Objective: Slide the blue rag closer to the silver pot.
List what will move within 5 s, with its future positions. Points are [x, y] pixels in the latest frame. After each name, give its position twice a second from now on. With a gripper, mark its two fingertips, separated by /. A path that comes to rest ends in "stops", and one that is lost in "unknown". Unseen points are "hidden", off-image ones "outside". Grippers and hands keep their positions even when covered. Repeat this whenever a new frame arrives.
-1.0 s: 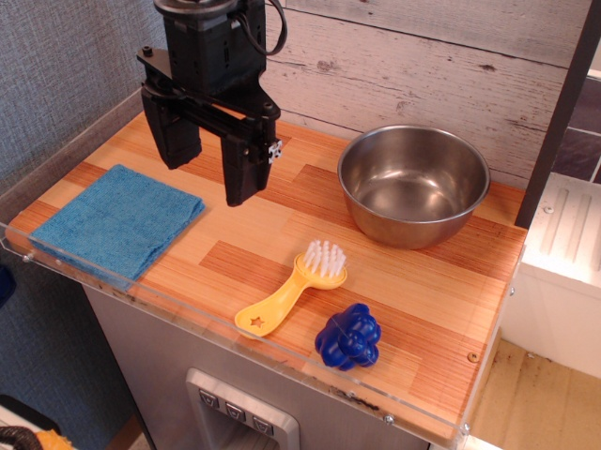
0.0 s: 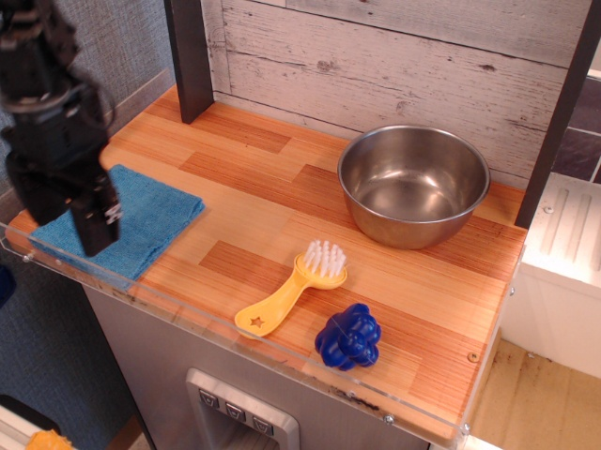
blue rag: [118, 223] [118, 223] [118, 223] [121, 221] [137, 209] [225, 161] [248, 153] [266, 163] stops
black robot gripper: [45, 221]/[95, 252] [71, 215]/[111, 245] [85, 190]/[123, 222] [91, 221]/[126, 253] [108, 207]/[146, 236] [197, 159]/[236, 185] [217, 153]/[263, 175] [235, 143]/[281, 165] [220, 114]/[267, 138] [185, 129]/[241, 155] [175, 123]/[232, 150]

